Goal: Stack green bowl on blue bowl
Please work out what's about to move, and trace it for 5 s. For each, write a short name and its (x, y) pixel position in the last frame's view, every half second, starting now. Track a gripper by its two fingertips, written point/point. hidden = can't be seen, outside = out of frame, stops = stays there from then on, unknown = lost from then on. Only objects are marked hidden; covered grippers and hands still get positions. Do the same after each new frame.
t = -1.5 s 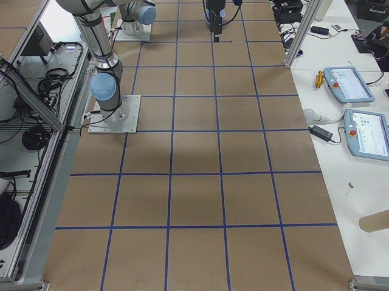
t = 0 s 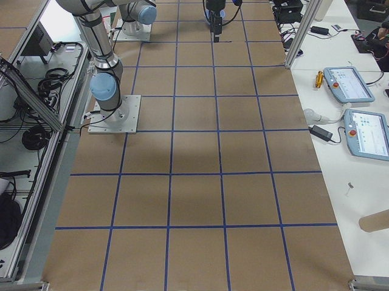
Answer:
robot's left gripper: outside outside outside outside outside outside outside outside outside (210, 2)/(210, 2) (210, 9)/(210, 9)

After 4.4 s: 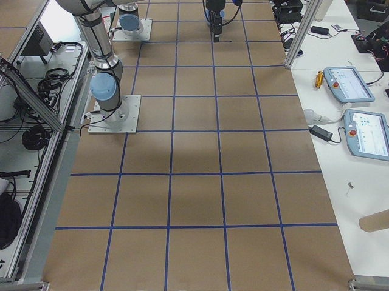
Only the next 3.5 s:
robot's left gripper: outside/(210, 0) (210, 8)/(210, 8) (209, 11)/(209, 12) (208, 14)/(207, 14) (210, 9)/(207, 14) outside/(208, 7) outside/(209, 2) outside

